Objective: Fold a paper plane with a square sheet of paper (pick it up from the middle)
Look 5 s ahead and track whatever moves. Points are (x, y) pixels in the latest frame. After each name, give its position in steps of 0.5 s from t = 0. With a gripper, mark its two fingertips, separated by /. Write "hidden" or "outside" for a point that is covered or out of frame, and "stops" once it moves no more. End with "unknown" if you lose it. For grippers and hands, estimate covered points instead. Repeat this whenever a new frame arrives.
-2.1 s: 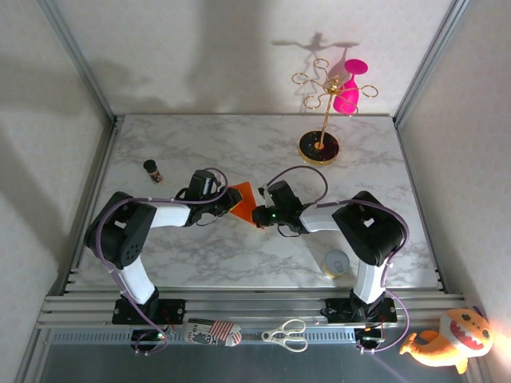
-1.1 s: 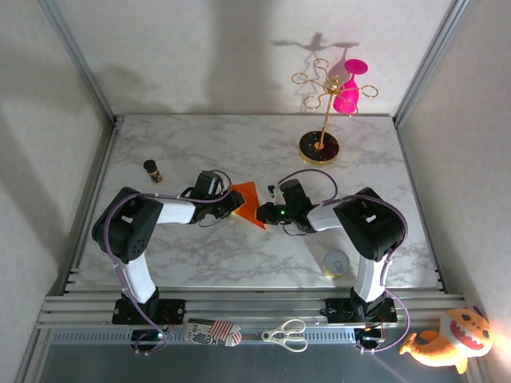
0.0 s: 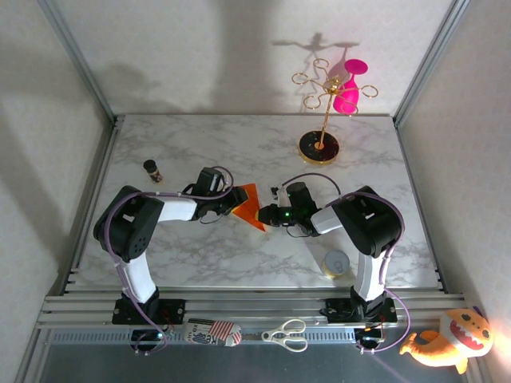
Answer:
robot's left gripper: (240, 204)/(247, 199) (241, 205)/(251, 199) (239, 205)/(250, 199) (245, 197)/(252, 193) (253, 198)/(255, 196) (252, 202)/(254, 200) (252, 204)/(254, 202) (251, 204)/(254, 203) (251, 204)/(254, 202) (250, 198)/(252, 196) (251, 198)/(253, 197)

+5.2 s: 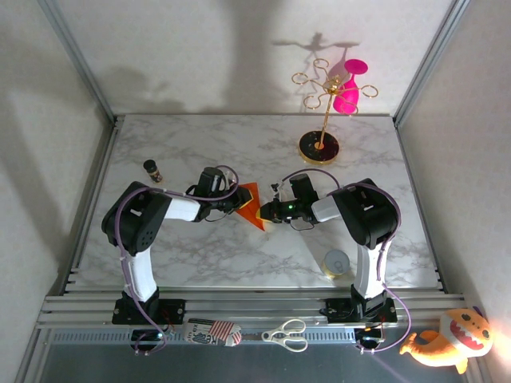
robot's right gripper: (258, 217)/(258, 217) (257, 216)/(258, 217) (258, 217)/(259, 217) (258, 216)/(259, 217) (258, 216)/(259, 217) (258, 216)/(259, 217) (258, 216)/(259, 217) (258, 215)/(260, 216) (265, 204)/(268, 205) (252, 210)/(253, 210) (255, 215)/(256, 215)

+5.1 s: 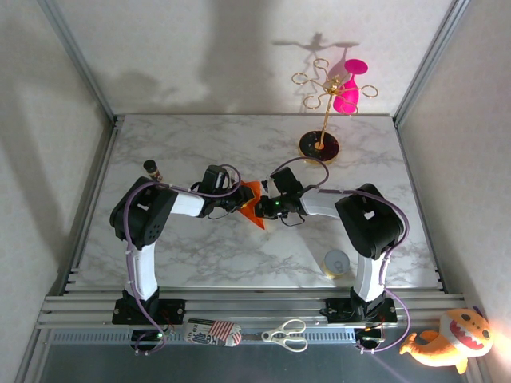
robot's right gripper: (255, 214)/(256, 214) (255, 215)/(257, 215) (255, 215)/(257, 215) (256, 216)/(258, 216) (256, 216)/(257, 216) (253, 213)/(255, 213) (254, 219)/(256, 219) (255, 221)/(257, 222) (256, 223)/(258, 223) (258, 226)/(260, 226) (259, 226)/(261, 227)

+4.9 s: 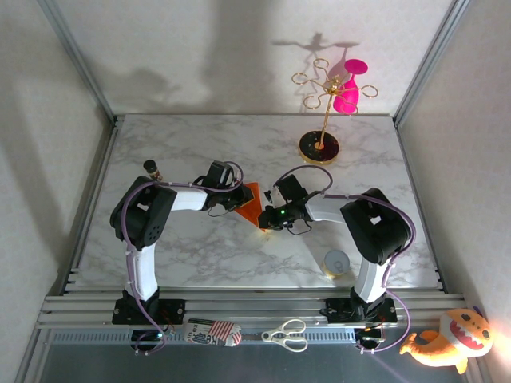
robot's left gripper: (251, 200)/(253, 198) (251, 200)/(253, 198) (251, 200)/(253, 198) (252, 200)/(254, 198) (252, 199)/(255, 196) (252, 189)/(256, 187) (256, 203)/(258, 202) stops
robot's right gripper: (259, 227)/(261, 227) (261, 230)/(263, 231) (256, 213)/(258, 213) (256, 217)/(258, 218) (259, 221)/(261, 222) (260, 222)/(262, 222) (261, 222)/(262, 222) (261, 222)/(262, 222) (262, 225)/(263, 225) (268, 231)/(269, 231) (260, 223)/(261, 223)

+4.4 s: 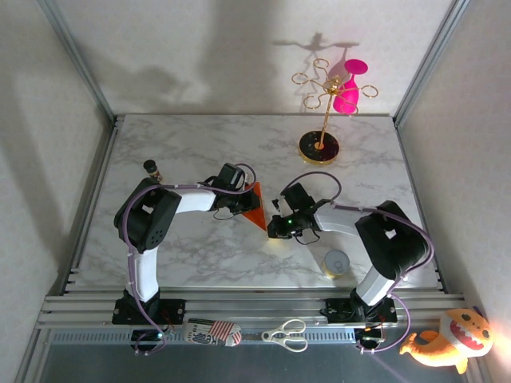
robot's left gripper: (257, 206)/(259, 206) (257, 206)/(259, 205) (257, 197)/(261, 196) (253, 195)/(257, 195) (252, 196)/(255, 195) (240, 187)/(244, 186) (225, 174)/(229, 173) (246, 194)/(249, 193) stops
robot's right gripper: (269, 235)/(270, 235) (260, 222)/(260, 222) (263, 225)/(263, 225) (263, 225)/(264, 225) (264, 226)/(264, 226) (264, 226)/(264, 226) (264, 226)/(264, 226) (264, 226)/(264, 226) (262, 223)/(263, 223) (251, 208)/(251, 208) (254, 212)/(254, 212)

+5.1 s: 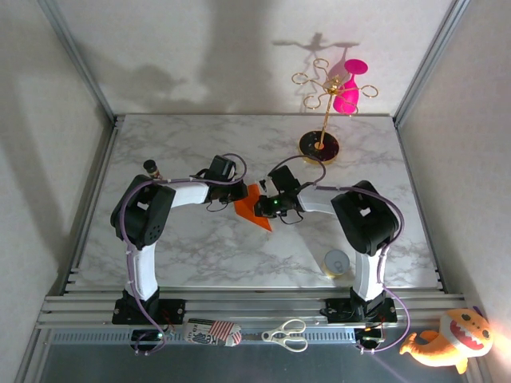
orange folded paper plane: (251, 204) (251, 204) (250, 203) (250, 204) (250, 204) (250, 204) (252, 180) (245, 177) (243, 175) stops
robot's left gripper: (244, 194)/(245, 193) (244, 194)/(245, 194) (244, 191)/(250, 189) (230, 184)/(240, 175) (235, 193)/(244, 183) (228, 197)/(238, 183) (227, 184)/(236, 170) (242, 179)/(248, 173) (248, 173)/(251, 171) (248, 172)/(250, 171) (246, 176)/(247, 175)
robot's right gripper: (255, 214)/(256, 214) (266, 229)/(267, 230) (266, 222)/(268, 222) (258, 196)/(267, 198) (253, 190)/(258, 191) (252, 194)/(252, 194) (251, 170)/(252, 170) (247, 161)/(247, 161) (246, 160)/(247, 160) (247, 159)/(247, 159) (258, 151)/(262, 157)

